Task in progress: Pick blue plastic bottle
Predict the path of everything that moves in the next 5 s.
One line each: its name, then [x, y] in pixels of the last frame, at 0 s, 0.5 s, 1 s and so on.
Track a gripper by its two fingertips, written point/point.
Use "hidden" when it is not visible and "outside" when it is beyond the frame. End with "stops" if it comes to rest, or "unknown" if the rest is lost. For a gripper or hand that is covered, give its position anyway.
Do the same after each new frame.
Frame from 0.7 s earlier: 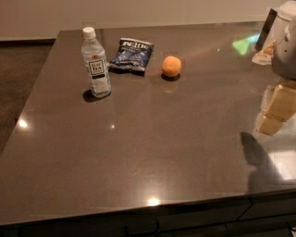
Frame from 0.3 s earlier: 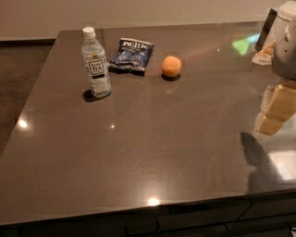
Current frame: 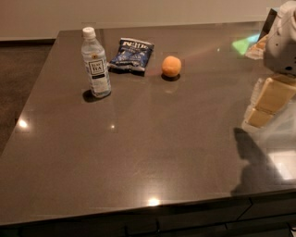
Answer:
robot gripper: [248, 129]/[247, 55] [211, 112]/[221, 44] [179, 102]/[197, 40] [151, 95]/[176, 41] [130, 88]/[160, 41] [111, 84]/[145, 41] [92, 80]/[126, 42] [79, 76]/[112, 42] [74, 74]/[105, 44] [75, 69]/[96, 48] [82, 62]/[92, 50]

